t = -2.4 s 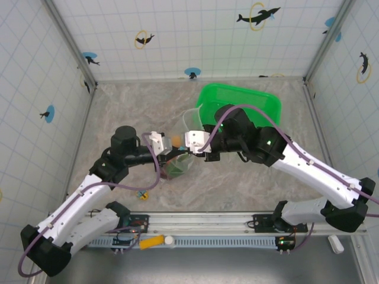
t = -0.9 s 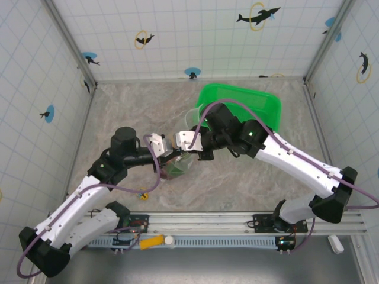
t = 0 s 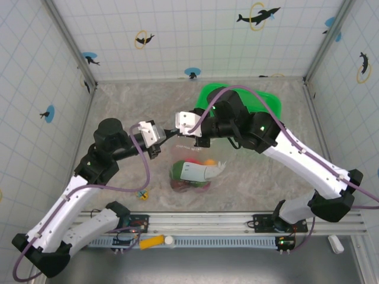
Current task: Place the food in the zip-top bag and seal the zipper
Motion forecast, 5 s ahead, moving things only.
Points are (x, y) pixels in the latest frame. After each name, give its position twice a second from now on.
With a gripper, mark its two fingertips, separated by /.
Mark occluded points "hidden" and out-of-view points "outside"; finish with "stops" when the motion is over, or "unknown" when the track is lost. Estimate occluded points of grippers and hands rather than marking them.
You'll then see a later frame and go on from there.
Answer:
clear zip-top bag: (195, 161) (187, 150) (184, 153) (183, 154) (184, 156) (185, 155) (187, 154) (187, 154) (187, 154) (189, 155) (194, 156)
grey toy fish: (200, 172) (187, 164) (189, 164) (188, 165) (188, 167) (190, 167) (191, 167) (191, 167) (191, 167) (192, 168) (196, 169)
orange toy fruit: (210, 164) (193, 153) (188, 150) (188, 151) (188, 155) (190, 158) (193, 158) (194, 158) (194, 158) (198, 158) (204, 160)
red toy apple: (192, 164) (178, 151) (175, 156) (172, 157) (170, 160) (173, 161) (175, 156) (175, 156) (175, 156) (179, 155) (186, 156)
green toy pepper: (178, 170) (168, 160) (171, 169) (170, 170) (168, 171) (169, 170) (168, 165) (167, 165) (167, 165) (168, 164) (173, 165)
dark red toy fruit: (179, 184) (162, 167) (168, 176) (168, 179) (165, 181) (164, 180) (164, 175) (163, 173) (163, 173) (165, 172) (171, 173)
dark green toy avocado: (197, 182) hidden hidden (188, 170) (186, 173) (186, 174) (186, 172) (185, 172) (185, 173) (187, 173) (192, 174)
robot's left gripper: (177, 132)/(177, 132) (175, 134)/(175, 134) (176, 142)/(176, 142) (175, 140)/(175, 140) (175, 138)/(175, 138) (175, 137)/(177, 142) (175, 129)/(180, 138) (181, 129)/(183, 133) (182, 130)/(182, 130) (177, 131)/(177, 131) (177, 131)/(177, 131)
robot's right gripper: (176, 132)/(176, 130) (176, 134)/(176, 132) (178, 140)/(178, 139) (179, 138)/(179, 137) (181, 135)/(181, 134) (189, 128)/(189, 126) (187, 129)/(187, 128) (186, 131)/(186, 130) (186, 131)/(186, 130) (185, 132)/(185, 131) (188, 133)/(189, 131)

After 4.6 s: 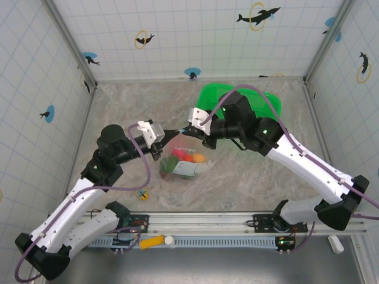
clear zip-top bag: (189, 155) (194, 156) (195, 156) (203, 155) (206, 154) (206, 155) (206, 157) (205, 157) (201, 155) (196, 154) (193, 153)
grey toy fish: (192, 169) (197, 169) (198, 170) (203, 169) (202, 170) (202, 172) (203, 175) (203, 175) (200, 171) (197, 168) (195, 167)
orange toy fruit: (198, 159) (205, 160) (207, 160) (210, 162) (212, 164) (213, 165) (214, 167) (214, 166) (210, 163) (206, 160) (204, 160)
red toy apple: (179, 155) (187, 156) (188, 157) (193, 156) (195, 155) (196, 156) (196, 158) (197, 158) (193, 156) (189, 153) (187, 153)
green toy pepper: (169, 164) (174, 165) (176, 165) (180, 163) (182, 160) (182, 162) (182, 165) (182, 165) (179, 162) (175, 160) (173, 160)
dark red toy fruit: (166, 172) (172, 173) (174, 173) (177, 172) (180, 169) hidden hidden hidden hidden (173, 169) (172, 169)
dark green toy avocado: (188, 173) (193, 175) (194, 175) (198, 174) (197, 175) (198, 177) (199, 178) (198, 178) (195, 175) (192, 173) (190, 172)
robot's left gripper: (177, 131)/(177, 131) (176, 131)/(176, 131) (175, 131)/(175, 131) (167, 117)/(169, 120) (187, 129)/(190, 139) (195, 136)/(195, 137) (196, 140)/(196, 140) (194, 139)/(194, 139) (193, 138)/(193, 138) (189, 130)/(189, 130) (185, 131)/(185, 131)
robot's right gripper: (185, 132)/(185, 131) (189, 133)/(189, 131) (193, 133)/(193, 132) (209, 133)/(210, 132) (205, 136)/(205, 135) (203, 138)/(204, 136) (203, 138)/(203, 136) (201, 139)/(202, 135) (200, 138)/(201, 137) (198, 132)/(198, 130) (195, 132)/(195, 131)

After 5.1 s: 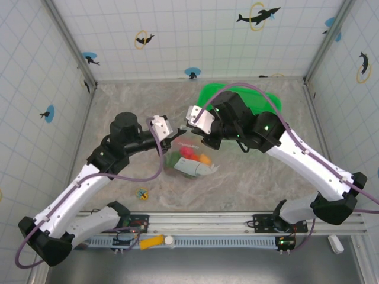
clear zip-top bag: (192, 153) (191, 152) (192, 150) (190, 148) (188, 146) (185, 144) (181, 142) (181, 142) (172, 138) (170, 142) (178, 153)
grey toy fish: (194, 167) (193, 166) (193, 164) (191, 162) (188, 161) (184, 159) (177, 156) (176, 156) (169, 153) (170, 153) (178, 156)
orange toy fruit: (204, 160) (203, 158) (202, 156) (200, 154) (199, 153) (195, 152) (190, 150) (189, 150) (178, 144) (180, 147) (194, 161)
red toy apple: (187, 153) (185, 152) (183, 151) (182, 150) (181, 148) (178, 146) (173, 144) (172, 144) (160, 140) (162, 148) (178, 165)
green toy pepper: (173, 160) (171, 160) (170, 160) (168, 157) (166, 155) (162, 152) (156, 149) (156, 149) (146, 150) (149, 157) (164, 168)
dark red toy fruit: (172, 169) (170, 169) (169, 169) (168, 167) (167, 166) (163, 163) (158, 160) (157, 160) (147, 160) (151, 168) (169, 181)
purple toy onion: hidden hidden hidden hidden hidden (183, 166) (177, 164) (176, 165) (166, 159) (170, 163) (187, 177)
dark green toy avocado: (190, 172) (189, 171) (188, 169) (186, 168) (184, 166) (180, 164) (174, 161) (173, 161) hidden hidden hidden
robot's left gripper: (184, 130)/(184, 130) (182, 128)/(182, 128) (180, 127)/(180, 127) (175, 124)/(175, 124) (170, 121)/(170, 121) (163, 118)/(163, 118) (156, 115)/(156, 115) (154, 115)/(154, 115) (149, 113)/(149, 113) (155, 138)/(155, 138) (175, 137)/(175, 137)
robot's right gripper: (195, 131)/(195, 130) (194, 130)/(195, 129) (196, 131)/(196, 129) (205, 131)/(205, 130) (214, 133)/(214, 131) (220, 136)/(221, 135) (223, 138)/(224, 136) (226, 140)/(227, 139) (227, 151)/(233, 140) (227, 150)/(236, 132) (228, 148)/(239, 131)

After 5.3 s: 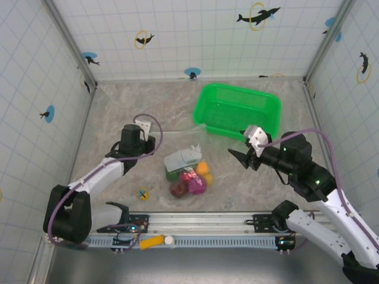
clear zip-top bag: (182, 159) (167, 151) (164, 149) stops
grey toy fish: (183, 159) (169, 146) (166, 143) stops
orange toy fruit: (202, 169) (183, 149) (179, 146) stops
red toy apple: (188, 175) (175, 160) (173, 157) stops
green toy pepper: (172, 174) (161, 166) (159, 164) stops
dark red toy fruit: (179, 189) (173, 176) (172, 174) stops
purple toy onion: (197, 186) (189, 169) (188, 166) stops
yellow toy lemon: (207, 179) (191, 156) (188, 152) stops
dark green toy avocado: (188, 164) (161, 148) (156, 144) (156, 143) (156, 142) stops
robot's left gripper: (152, 138)/(152, 138) (122, 141)/(131, 138) (110, 128)/(130, 122) (118, 156)/(138, 151) (119, 151)/(139, 149) (122, 149)/(141, 148) (120, 143)/(139, 142) (116, 149)/(136, 147) stops
robot's right gripper: (229, 149)/(240, 133) (231, 142)/(245, 127) (244, 134)/(268, 127) (265, 155)/(286, 158) (271, 147)/(292, 153) (270, 150)/(291, 154) (273, 136)/(294, 142) (270, 135)/(291, 139) (267, 135)/(288, 139) stops

